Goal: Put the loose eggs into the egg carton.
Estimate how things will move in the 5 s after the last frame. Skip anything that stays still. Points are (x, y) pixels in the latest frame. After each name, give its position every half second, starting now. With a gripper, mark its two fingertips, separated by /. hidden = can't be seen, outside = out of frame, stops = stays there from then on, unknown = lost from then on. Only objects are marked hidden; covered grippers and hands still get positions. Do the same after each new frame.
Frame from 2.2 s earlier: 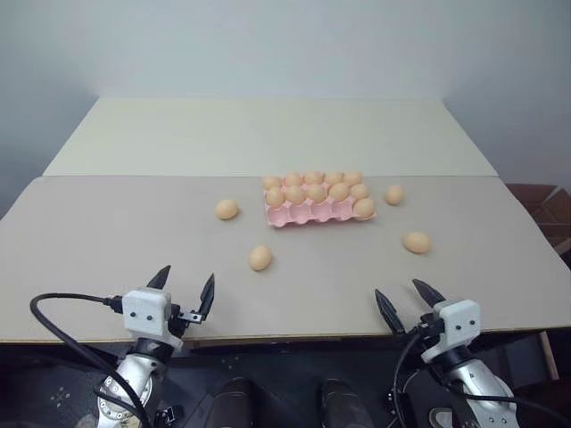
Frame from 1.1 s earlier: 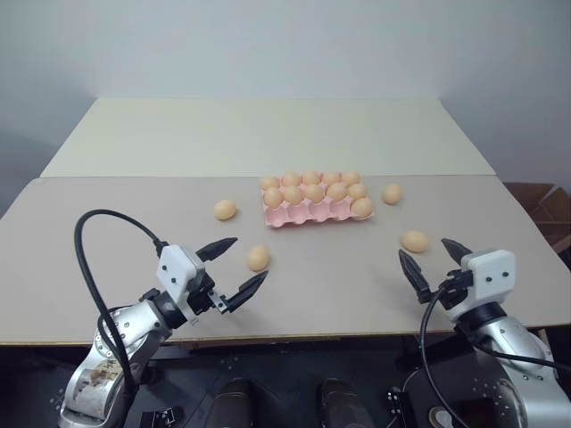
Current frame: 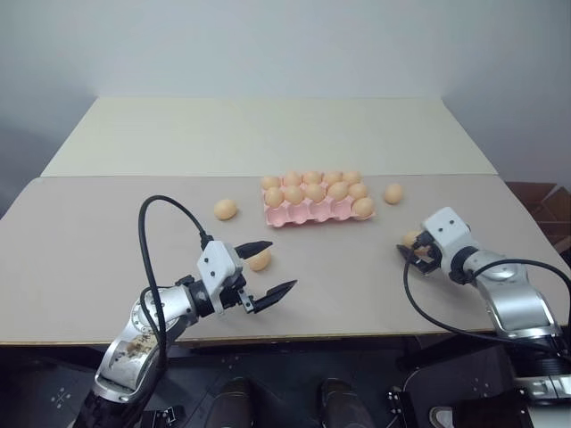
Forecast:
light brown egg: (417, 242) (407, 230) (371, 204) (342, 194) (341, 204) (341, 206) (341, 207) (338, 206) stops
light brown egg: (393, 194) (393, 194) (392, 193) (394, 193) (394, 193) (393, 193) (392, 193) hidden hidden (381, 191) (378, 187)
left gripper: (273, 243)/(297, 280) (262, 244)/(287, 280) (250, 240)/(276, 274) (247, 239)/(274, 273) (248, 239)/(275, 273) (253, 239)/(279, 274) (269, 232)/(295, 269) (282, 229)/(306, 269) (282, 231)/(305, 271) stops
right gripper: (397, 245)/(431, 233) (389, 231)/(415, 222) (355, 204)/(380, 196) (329, 191)/(353, 187) (324, 192)/(355, 189) (344, 197)/(384, 191) (367, 191)/(405, 187) (372, 172)/(407, 173) (375, 181)/(405, 181) (369, 183)/(399, 182) (368, 177)/(395, 178)

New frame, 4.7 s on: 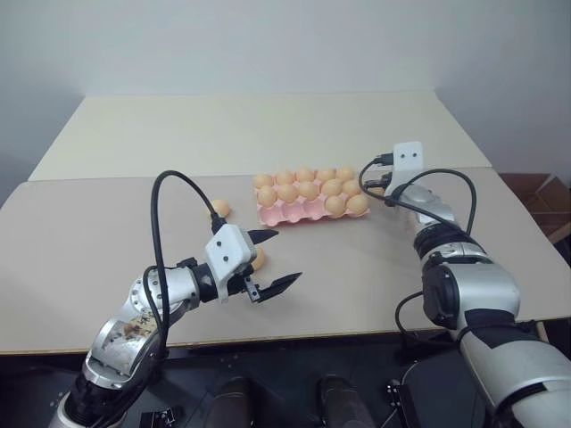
light brown egg: (381, 191) (376, 185) (381, 185) (380, 186) (372, 160) (342, 167) (317, 195) (315, 203) (318, 205) (320, 207) (322, 207)
left gripper: (279, 232)/(302, 272) (278, 232)/(302, 271) (277, 232)/(301, 272) (273, 232)/(296, 272) (261, 228)/(285, 267) (248, 227)/(274, 264) (246, 228)/(271, 264) (245, 231)/(271, 266) (243, 235)/(270, 269) (242, 239)/(269, 273) (235, 243)/(263, 270)
right gripper: (366, 183)/(397, 182) (369, 174)/(393, 176) (367, 178)/(393, 179) (367, 184)/(392, 181) (360, 166)/(384, 158) (338, 170)/(358, 163) (315, 198)/(333, 190) (314, 216)/(335, 202) (324, 235)/(349, 214) (333, 254)/(362, 226) (338, 302)/(357, 265)

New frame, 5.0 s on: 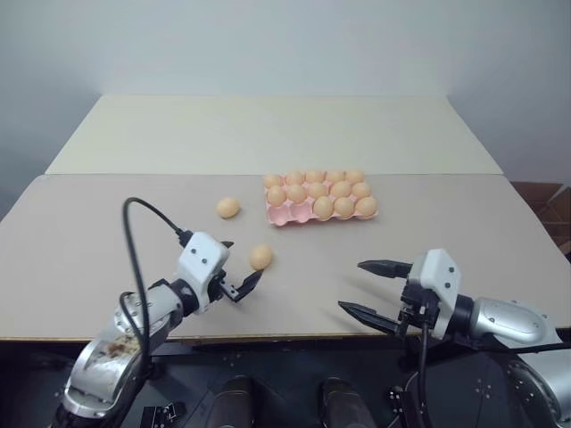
light brown egg: (260, 257) (260, 257) (259, 253) (267, 225) (292, 207) (302, 208) stops
light brown egg: (227, 208) (227, 208) (227, 208) (227, 207) (230, 206) (231, 206) (228, 207) (229, 206) (229, 206) (231, 205) (241, 202)
left gripper: (235, 243)/(263, 270) (244, 244)/(272, 265) (250, 247)/(268, 256) (257, 220)/(277, 230) (282, 203)/(301, 214) (289, 201)/(312, 218) (272, 197)/(299, 215) (230, 196)/(257, 212) (217, 192)/(244, 202) (223, 195)/(246, 202) (234, 195)/(257, 201)
right gripper: (338, 302)/(357, 265) (334, 306)/(352, 267) (332, 303)/(352, 263) (330, 282)/(354, 244) (331, 260)/(360, 230) (330, 258)/(360, 229) (329, 266)/(359, 236) (320, 267)/(348, 235) (310, 265)/(337, 232) stops

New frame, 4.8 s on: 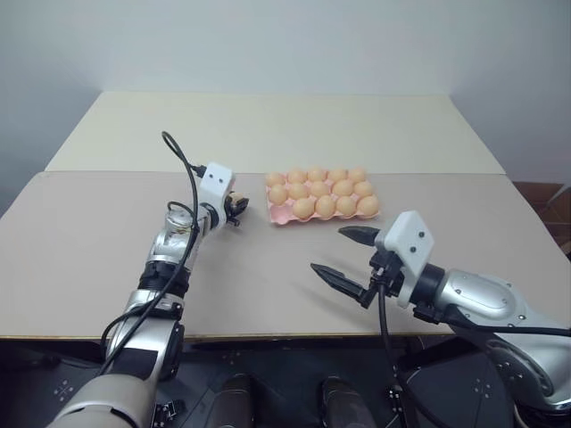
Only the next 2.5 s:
light brown egg: (233, 201) (253, 205) (273, 210) (281, 212) stops
left gripper: (227, 193)/(249, 198) (246, 197)/(269, 205) (265, 202)/(288, 212) (255, 207)/(285, 222) (219, 221)/(254, 232) (187, 232)/(227, 238)
right gripper: (310, 264)/(338, 230) (312, 264)/(340, 232) (314, 265)/(343, 233) (326, 263)/(357, 236) (355, 258)/(391, 242) (385, 253)/(425, 246)

